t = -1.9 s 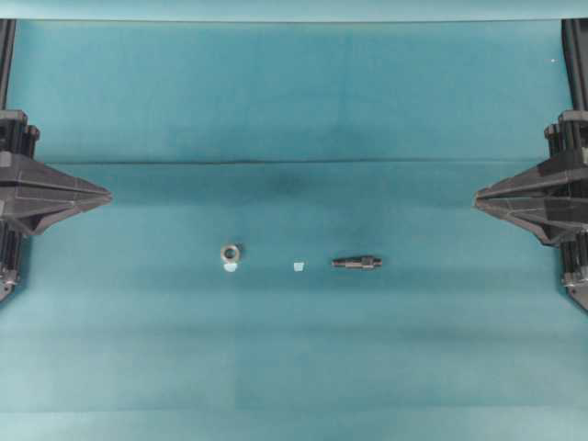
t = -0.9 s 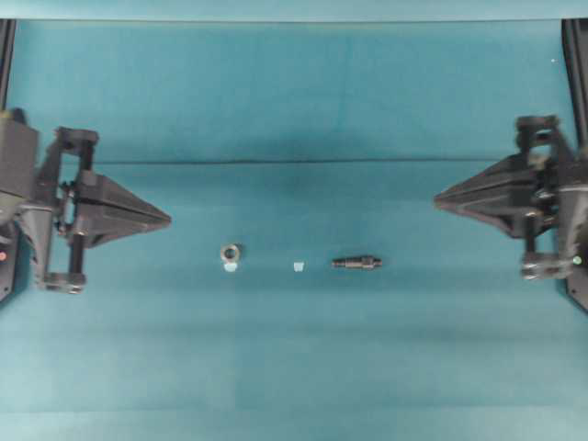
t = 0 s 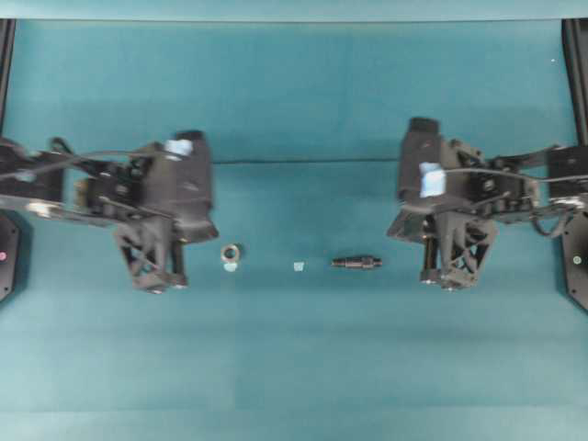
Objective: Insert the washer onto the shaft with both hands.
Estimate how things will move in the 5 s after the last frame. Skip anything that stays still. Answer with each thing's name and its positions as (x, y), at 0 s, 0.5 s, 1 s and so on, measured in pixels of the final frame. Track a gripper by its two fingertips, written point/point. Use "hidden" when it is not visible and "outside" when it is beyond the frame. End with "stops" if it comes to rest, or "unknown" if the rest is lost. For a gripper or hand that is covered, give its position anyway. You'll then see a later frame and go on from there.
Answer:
robot's left gripper: (219, 234)/(219, 236) (230, 243)/(230, 245) (233, 245)/(233, 246) (239, 244)/(239, 246) (230, 222)/(230, 275) (232, 226)/(232, 278) (236, 230)/(236, 281) stops
robot's right gripper: (394, 233)/(394, 233) (383, 239)/(383, 239) (376, 245)/(376, 245) (365, 247)/(365, 244) (367, 278)/(364, 220) (365, 282)/(362, 227) (366, 286)/(363, 232) (368, 290)/(365, 237) (371, 290)/(368, 238) (371, 286)/(369, 240) (371, 285)/(369, 241)

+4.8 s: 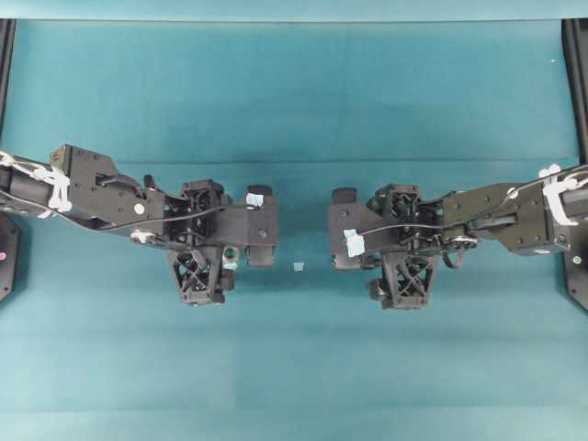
silver metal washer: (231, 253) (231, 254) (231, 255) (231, 255) (231, 255) hidden hidden (256, 243) (269, 240) (277, 235) (282, 241)
dark metal shaft: (356, 263) (356, 262) (356, 261) (356, 261) (356, 261) (356, 257) (352, 251) (347, 246) (341, 251) (338, 254) (335, 252)
robot's left gripper: (238, 233)/(238, 282) (239, 240)/(239, 276) (239, 249)/(239, 269) (239, 249)/(238, 269) (239, 248)/(239, 269) (240, 242)/(240, 263) (248, 238)/(248, 260) (261, 233)/(261, 255) (274, 228)/(275, 251) (281, 222)/(283, 245) (285, 225)/(286, 248)
robot's right gripper: (371, 286)/(369, 241) (370, 277)/(369, 246) (370, 263)/(370, 258) (371, 263)/(371, 258) (371, 263)/(370, 258) (368, 260)/(368, 255) (359, 254)/(359, 249) (359, 250)/(359, 246) (353, 255)/(353, 251) (352, 259)/(352, 255) (347, 258)/(347, 253)

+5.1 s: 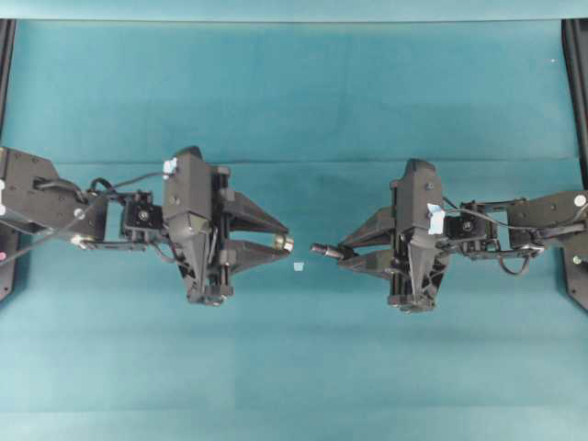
silver metal washer: (284, 243) (294, 247) (295, 245) (301, 246) (307, 249) (311, 252) (314, 254) (318, 256) (318, 256) (315, 256) (312, 256)
dark metal shaft: (334, 252) (330, 253) (323, 251) (321, 251) (321, 251) (319, 253) (317, 254) (314, 255) stops
robot's left gripper: (286, 228)/(287, 252) (298, 234)/(299, 257) (299, 231)/(301, 254) (302, 232)/(303, 255) (308, 233)/(309, 256) (317, 242)/(319, 264) (316, 244)/(317, 267) (321, 246)/(323, 268) (320, 246)/(322, 269) (321, 230)/(324, 276) (322, 223)/(323, 277)
robot's right gripper: (346, 258)/(346, 253) (342, 258)/(342, 253) (337, 257)/(337, 252) (335, 257)/(335, 252) (334, 257)/(334, 252) (332, 260)/(332, 255) (330, 261)/(330, 256) (324, 261)/(324, 256) stops

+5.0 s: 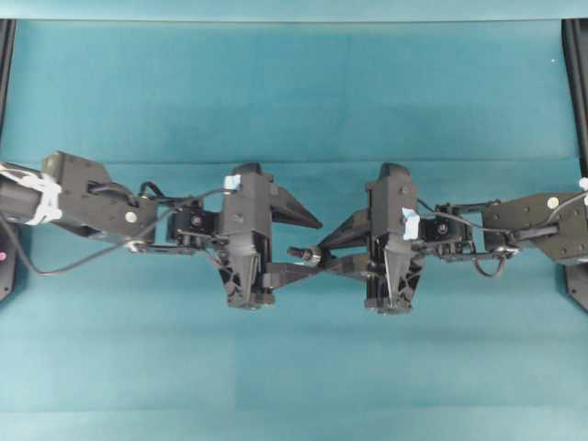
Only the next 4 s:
robot's left gripper: (322, 223)/(323, 277) (311, 222)/(312, 276) (296, 224)/(296, 278) (269, 220)/(268, 275) (254, 221)/(253, 276) (247, 221)/(246, 275) stops

